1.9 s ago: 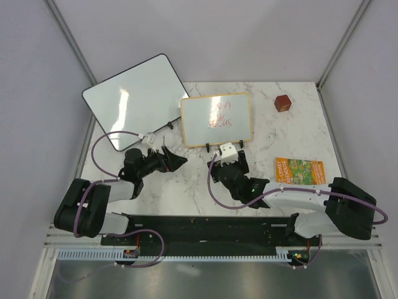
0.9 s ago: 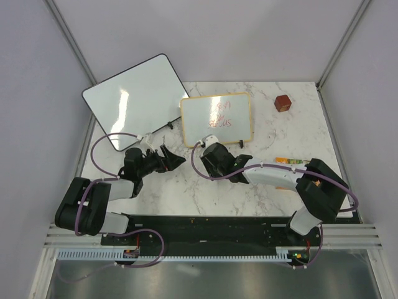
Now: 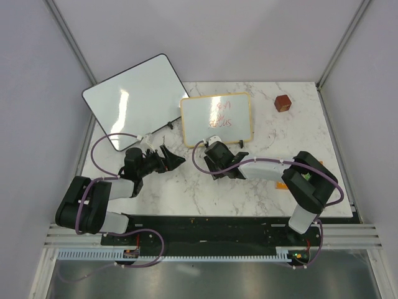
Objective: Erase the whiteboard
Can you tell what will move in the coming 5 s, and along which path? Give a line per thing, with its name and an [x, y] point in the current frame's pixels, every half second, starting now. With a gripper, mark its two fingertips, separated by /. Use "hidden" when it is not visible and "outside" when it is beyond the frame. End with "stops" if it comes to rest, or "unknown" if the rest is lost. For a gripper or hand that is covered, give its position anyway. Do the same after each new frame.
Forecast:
blue eraser: hidden hidden hidden [223, 132] [224, 122] [223, 117] [226, 115] [230, 120] [225, 120] [199, 120] [214, 114]
robot's left gripper: [173, 161]/[184, 159] [173, 160]/[184, 158] [174, 161]/[184, 159] [175, 135]/[186, 134] [177, 119]/[187, 117] [183, 110]/[188, 109] [187, 111]/[188, 111] stops
robot's right gripper: [212, 174]/[223, 169] [211, 175]/[222, 169] [212, 172]/[218, 169] [218, 156]/[225, 154] [224, 122]/[231, 121] [221, 122]/[228, 121] [225, 117]/[232, 117] [228, 123]/[234, 123] [224, 122]/[230, 121] [195, 125]/[201, 123] [219, 113]/[225, 113]

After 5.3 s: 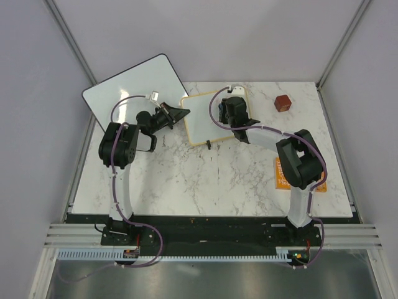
robot's right gripper: [221, 113]/[227, 113] [237, 118]/[243, 118] [217, 126]/[223, 125] [210, 127]/[216, 125] [201, 125]/[207, 123] [205, 109]/[212, 107] [224, 104]/[231, 104] [232, 105]/[239, 105] [222, 101]/[228, 101] [228, 97]/[234, 97] [214, 100]/[220, 99]

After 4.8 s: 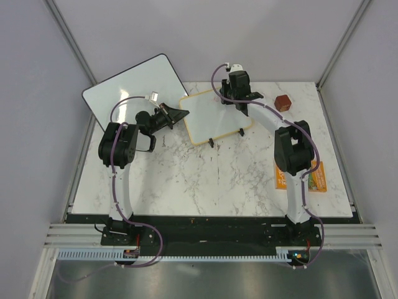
blue eraser: hidden [198, 100] [208, 97] hidden hidden hidden hidden [229, 96] [228, 112] [226, 125] [223, 161]
robot's left gripper: [189, 112]/[189, 112] [189, 112]/[189, 112] [189, 112]/[189, 112] [190, 112]/[190, 112] [190, 113]/[190, 113] [190, 113]/[190, 113] [190, 113]/[190, 113] [190, 114]/[190, 114] [190, 114]/[190, 114] [192, 122]/[195, 121] [182, 127]/[190, 125]
robot's right gripper: [221, 98]/[227, 97] [198, 106]/[204, 104] [208, 100]/[214, 99] [232, 96]/[239, 96] [222, 103]/[228, 102] [226, 93]/[232, 92] [226, 87]/[233, 88] [226, 97]/[232, 97] [224, 118]/[230, 118] [225, 128]/[231, 127] [222, 165]/[237, 163]

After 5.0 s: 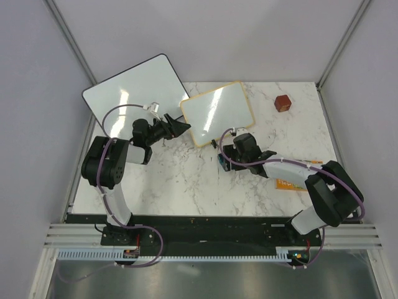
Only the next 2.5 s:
robot's left gripper: [182, 127]/[190, 125] [169, 129]/[183, 126] [168, 132]/[182, 129] stops
robot's right gripper: [222, 165]/[237, 163] [218, 158]/[232, 156] [221, 141]/[222, 141] [221, 141]/[222, 141] [207, 143]/[208, 143] [211, 156]/[216, 155]

